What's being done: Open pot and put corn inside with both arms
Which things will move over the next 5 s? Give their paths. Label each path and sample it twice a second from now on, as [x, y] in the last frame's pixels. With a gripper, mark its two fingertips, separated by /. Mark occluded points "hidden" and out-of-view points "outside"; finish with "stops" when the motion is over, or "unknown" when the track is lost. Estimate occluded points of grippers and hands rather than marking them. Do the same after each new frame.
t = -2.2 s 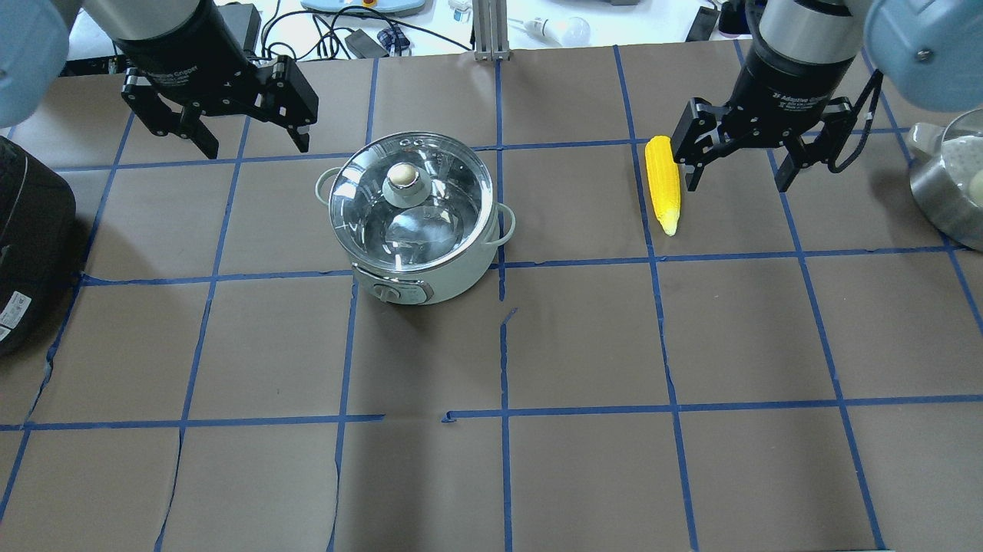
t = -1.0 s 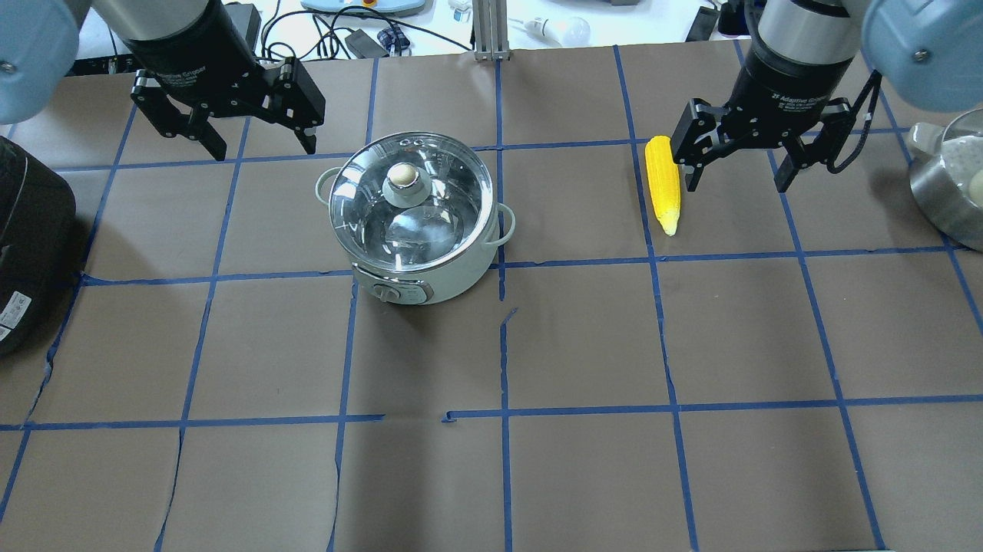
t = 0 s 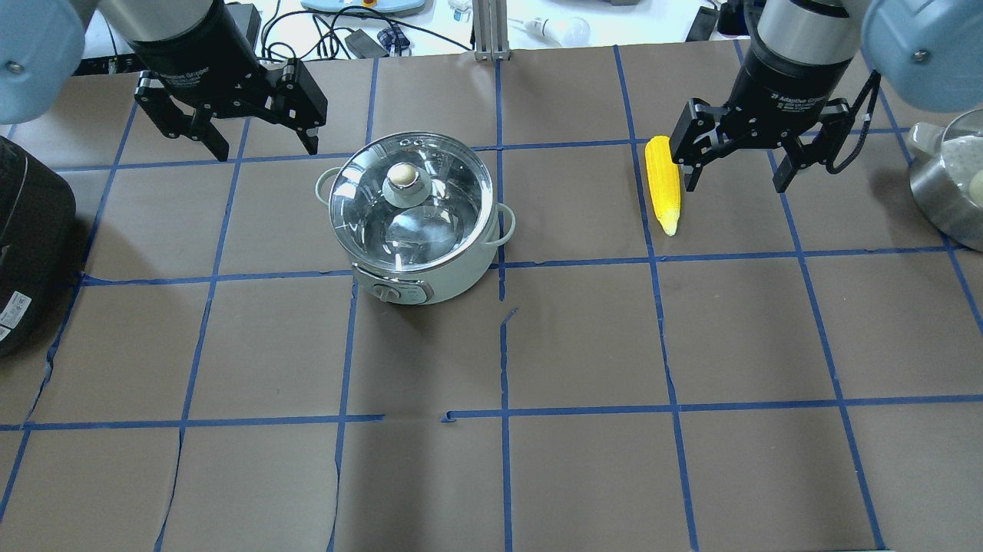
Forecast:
robot's right gripper: [691, 185]/[773, 187] [692, 185]/[774, 186] [692, 186]/[774, 187] [692, 187]/[774, 188] [692, 187]/[774, 188] [692, 187]/[774, 188] [692, 186]/[774, 187] [692, 186]/[774, 188] [692, 186]/[774, 187] [693, 186]/[775, 188] [685, 161]/[761, 161]

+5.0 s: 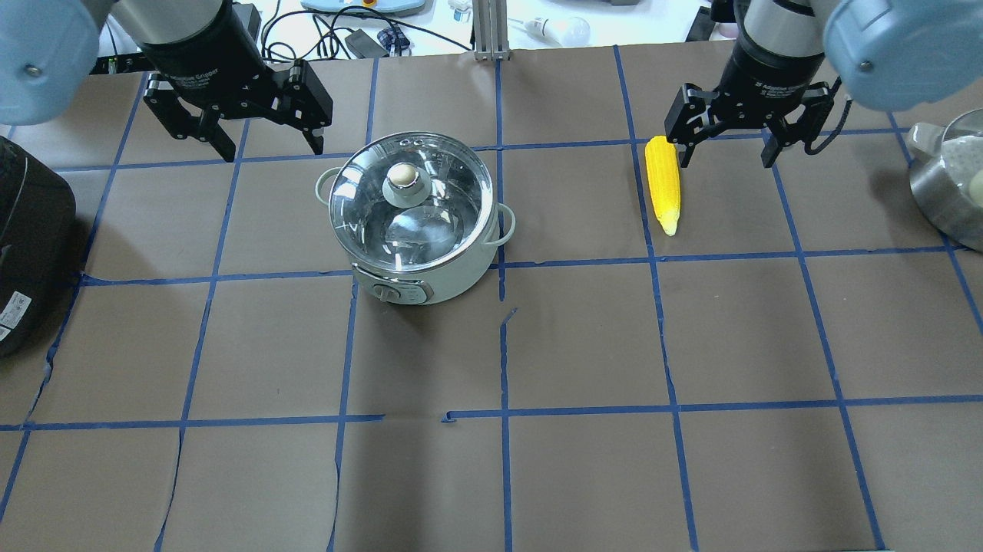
glass pot lid: [412, 201] [412, 201] [412, 201] [412, 201] [411, 199] [405, 189] [400, 179] [322, 153] [219, 179] [185, 220] [178, 249]
yellow corn cob: [664, 184] [664, 184] [664, 184] [664, 184] [664, 183] [670, 177] [675, 171] [674, 154] [576, 140] [481, 163] [424, 194]
robot's left gripper: [240, 156]/[320, 148] [326, 140]/[394, 127] [379, 167]/[441, 160] [380, 172]/[439, 167] [383, 185]/[436, 181] [394, 187]/[427, 184] [385, 169]/[418, 166] [301, 137]/[336, 134] [185, 160]/[220, 156] [141, 218]/[172, 216] [152, 238]/[181, 236]
robot's right gripper: [686, 161]/[761, 162] [671, 143]/[738, 143] [655, 154]/[714, 155] [652, 167]/[706, 169] [646, 176]/[696, 178] [655, 182]/[686, 184] [664, 168]/[688, 170] [663, 146]/[686, 148] [569, 122]/[591, 122] [446, 153]/[468, 153] [411, 178]/[437, 176]

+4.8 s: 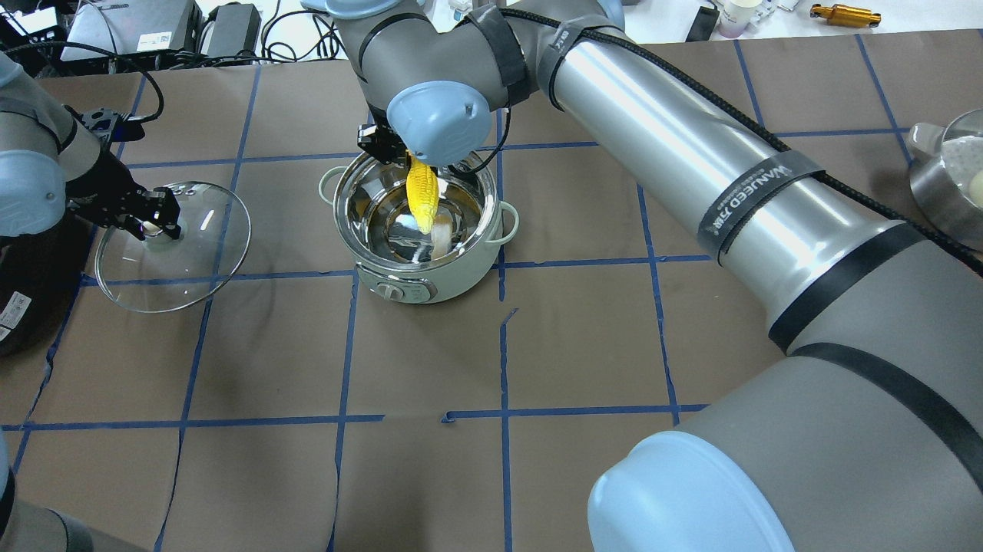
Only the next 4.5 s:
glass pot lid: [174, 247] [188, 254] [196, 259] [204, 264] stops
yellow corn cob: [421, 186] [430, 210] stops
robot's left gripper: [148, 235]/[178, 233] [167, 243]/[195, 242] [179, 250]/[206, 249] [177, 251]/[209, 251] [152, 215]/[208, 214] [182, 144]/[254, 142] [223, 143]/[303, 142] [220, 167]/[303, 166] [208, 180]/[294, 180] [209, 185]/[295, 184]
robot's right gripper: [417, 172]/[438, 171] [398, 178]/[451, 175] [463, 119]/[527, 116] [582, 60]/[652, 61] [663, 52]/[743, 57] [709, 62]/[795, 65] [709, 131]/[796, 136] [693, 175]/[776, 183] [715, 159]/[802, 164] [716, 142]/[806, 147]

